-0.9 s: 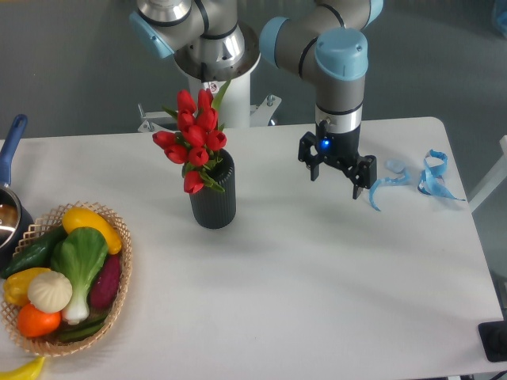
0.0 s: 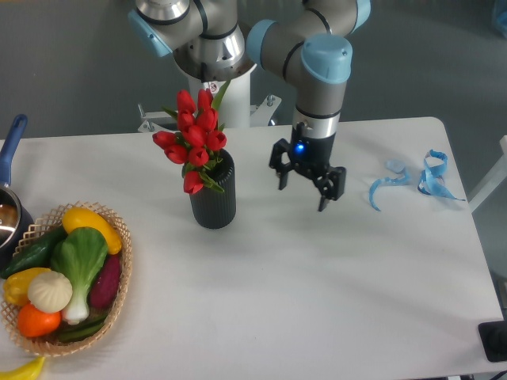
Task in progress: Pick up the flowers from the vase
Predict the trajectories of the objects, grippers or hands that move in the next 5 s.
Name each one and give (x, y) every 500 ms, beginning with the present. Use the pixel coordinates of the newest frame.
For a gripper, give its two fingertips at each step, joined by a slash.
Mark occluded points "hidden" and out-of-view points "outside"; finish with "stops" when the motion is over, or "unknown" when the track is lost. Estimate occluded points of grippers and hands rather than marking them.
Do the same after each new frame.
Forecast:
red tulip bouquet: (196, 146) (196, 146) (196, 146) (196, 146) (195, 153) (193, 157) (195, 139) (211, 107) (241, 78) (280, 60) (328, 107)
gripper: (320, 208)/(284, 188) (278, 207)/(241, 185) (286, 152)/(245, 139) (258, 158)/(219, 142) (221, 172)/(185, 147) (190, 177)/(188, 176) (188, 162)/(188, 162) (193, 133)/(193, 133) (220, 106)/(220, 106) (250, 85)/(250, 85) (327, 125)/(327, 125)

